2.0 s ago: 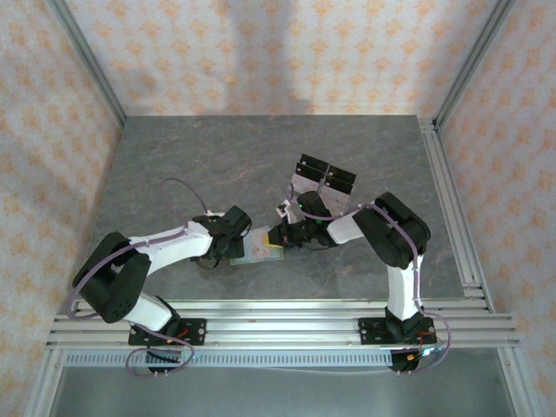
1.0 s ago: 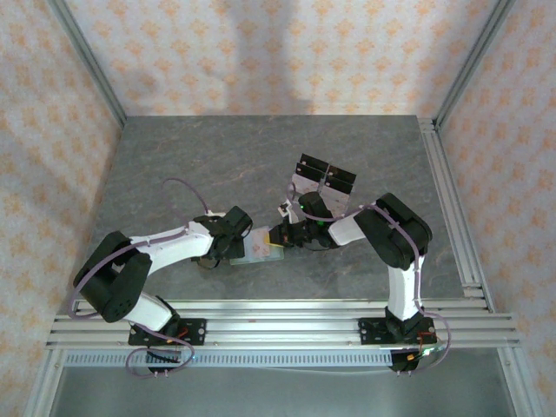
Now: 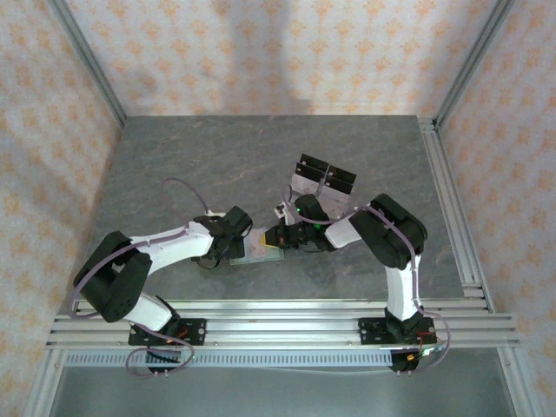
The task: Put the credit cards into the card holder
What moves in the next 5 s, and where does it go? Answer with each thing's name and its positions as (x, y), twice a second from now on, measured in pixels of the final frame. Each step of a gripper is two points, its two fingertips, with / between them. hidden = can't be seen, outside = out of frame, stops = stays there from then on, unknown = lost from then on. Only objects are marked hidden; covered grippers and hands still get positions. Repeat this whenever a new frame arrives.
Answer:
robot's left gripper: (202, 251)/(232, 249) (202, 251)/(232, 249) (201, 251)/(232, 248) (195, 247)/(227, 245) (194, 247)/(226, 245) (194, 249)/(225, 248) (194, 250)/(225, 248) (194, 250)/(225, 249) (185, 247)/(216, 244) (190, 250)/(222, 247) (193, 250)/(224, 248)
robot's right gripper: (262, 242)/(262, 242) (258, 241)/(263, 242) (269, 242)/(279, 243) (268, 233)/(278, 234) (267, 239)/(273, 239) (262, 240)/(267, 240) (258, 239)/(260, 239) (253, 240)/(260, 241) (256, 241)/(266, 242) (262, 239)/(273, 240) (272, 239)/(276, 238)

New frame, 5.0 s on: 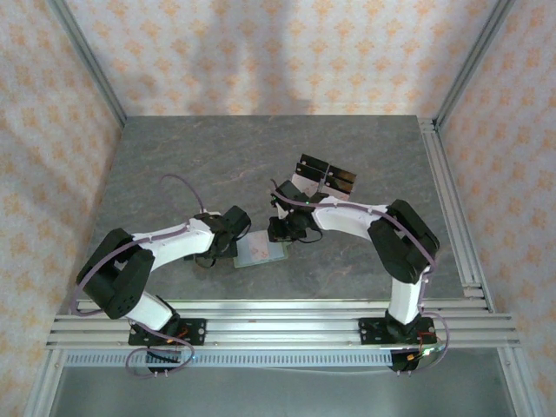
pink patterned credit card: (259, 246) (259, 246) (254, 246) (252, 247) (253, 248) (253, 248) (253, 248) (253, 248) (251, 248) (248, 248) (246, 249)
robot's right gripper: (272, 238)/(276, 238) (268, 243)/(272, 242) (262, 245)/(266, 244) (261, 245)/(266, 244) (270, 244)/(275, 243) (259, 244)/(265, 243) (256, 246)/(265, 245) (255, 246)/(263, 246) (252, 247)/(261, 247) (247, 249)/(256, 249) (244, 249)/(256, 249)

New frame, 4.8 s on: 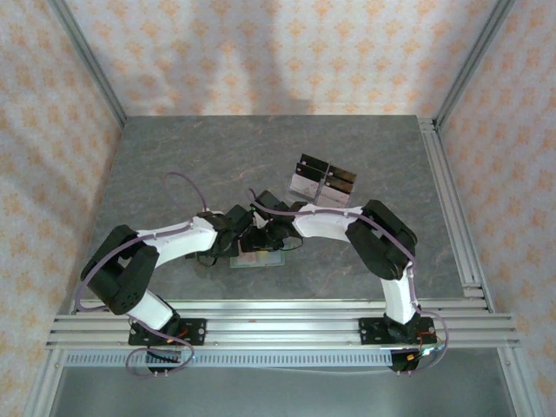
robot's right gripper: (244, 250)/(256, 250) (249, 249)/(257, 249) (256, 250)/(256, 250) (257, 252)/(258, 252) (254, 253)/(255, 253) (256, 252)/(256, 252) (268, 247)/(268, 247) (253, 248)/(253, 248) (272, 241)/(272, 241) (267, 241)/(267, 241) (264, 242)/(264, 242)

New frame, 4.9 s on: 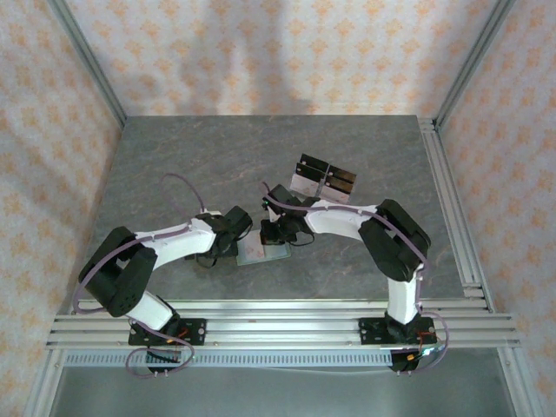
robot's right gripper: (264, 241)/(264, 241) (265, 244)/(265, 244) (258, 244)/(258, 244) (261, 243)/(261, 243) (275, 242)/(275, 242) (269, 236)/(278, 237) (254, 245)/(265, 246) (254, 247)/(265, 248) (249, 246)/(261, 247) (244, 247)/(255, 248) (258, 227)/(270, 228)

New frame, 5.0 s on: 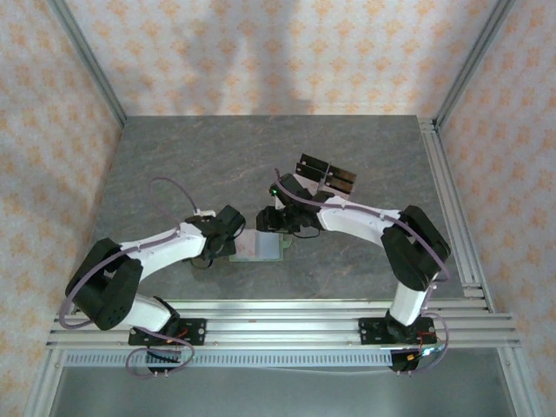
robot's left gripper: (191, 250)/(222, 245) (191, 249)/(222, 244) (193, 246)/(224, 242) (194, 247)/(226, 242) (204, 246)/(235, 241) (217, 249)/(248, 246) (225, 250)/(255, 248) stops
robot's right gripper: (259, 227)/(271, 227) (271, 231)/(284, 229) (265, 236)/(277, 233) (262, 239)/(274, 237) (255, 235)/(266, 237) (253, 235)/(264, 237) (253, 235)/(264, 237) (254, 234)/(264, 237) (262, 227)/(272, 231) (262, 232)/(273, 236) (253, 236)/(264, 239)

